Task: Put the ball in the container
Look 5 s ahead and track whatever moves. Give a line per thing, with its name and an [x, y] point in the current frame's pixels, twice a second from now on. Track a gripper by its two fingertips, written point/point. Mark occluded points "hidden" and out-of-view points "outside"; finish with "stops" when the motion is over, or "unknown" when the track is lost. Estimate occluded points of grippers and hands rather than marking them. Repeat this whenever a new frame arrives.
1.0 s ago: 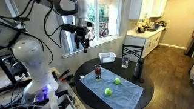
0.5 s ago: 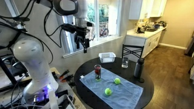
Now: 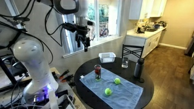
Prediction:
gripper: [86, 51]/[80, 48] [91, 39]/[86, 33] [100, 41]/[98, 32] [107, 52]/[108, 44] [107, 62]/[110, 54] [107, 71]/[109, 64] [107, 80]/[109, 72] [107, 79]/[110, 72] [107, 83]/[111, 77] [109, 86]/[113, 81] [107, 92]/[111, 88]

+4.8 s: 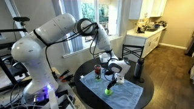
yellow-green tennis ball: [108, 91] [108, 91] [108, 91] [110, 89] [112, 82] [111, 75] [110, 69] [106, 66] [102, 64] [101, 64] [100, 64]
gripper: [108, 89]/[112, 86] [107, 93]/[111, 90] [107, 94]/[110, 91] [108, 93]/[111, 90] [111, 84]/[114, 81] [107, 78]/[111, 75] [108, 71]/[111, 68] [104, 67]/[107, 64] [100, 66]/[103, 63] [99, 64]/[102, 61] [98, 64]/[101, 61]

